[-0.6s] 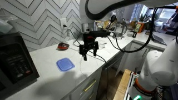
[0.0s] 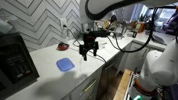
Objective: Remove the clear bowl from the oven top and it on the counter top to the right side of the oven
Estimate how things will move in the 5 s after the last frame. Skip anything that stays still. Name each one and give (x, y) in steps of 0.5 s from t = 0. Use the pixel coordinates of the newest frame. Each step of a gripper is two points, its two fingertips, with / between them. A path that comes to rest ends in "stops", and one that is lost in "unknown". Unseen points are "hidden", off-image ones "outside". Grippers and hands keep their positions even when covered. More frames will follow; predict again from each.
clear plastic bowl with green item inside: (4, 26) (4, 26) (4, 26) (4, 26) (4, 26) (4, 26) (4, 26) (4, 26) (4, 25) (5, 21) (15, 8)
gripper: (95, 56)/(86, 60) (95, 56)/(86, 60) (90, 55)/(81, 58) (66, 38)/(52, 42) (43, 16)/(25, 20) (39, 9)/(18, 7) (39, 8)/(17, 3) (31, 16)/(9, 12) (24, 20)/(13, 19) (18, 18)/(16, 18) (34, 1)/(32, 0)

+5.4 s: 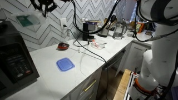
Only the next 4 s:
clear plastic bowl with green item inside: (29, 19) (42, 35) (48, 42) (53, 47) (56, 50) (54, 50) (49, 51) (49, 54) (49, 55)
gripper: (45, 16)/(44, 16) (56, 34)/(55, 34) (58, 34)/(57, 34) (66, 40)/(65, 40) (65, 49)/(64, 49) (63, 47)/(62, 47) (56, 47)/(56, 47) (57, 50)/(56, 50) (58, 46)/(53, 47)

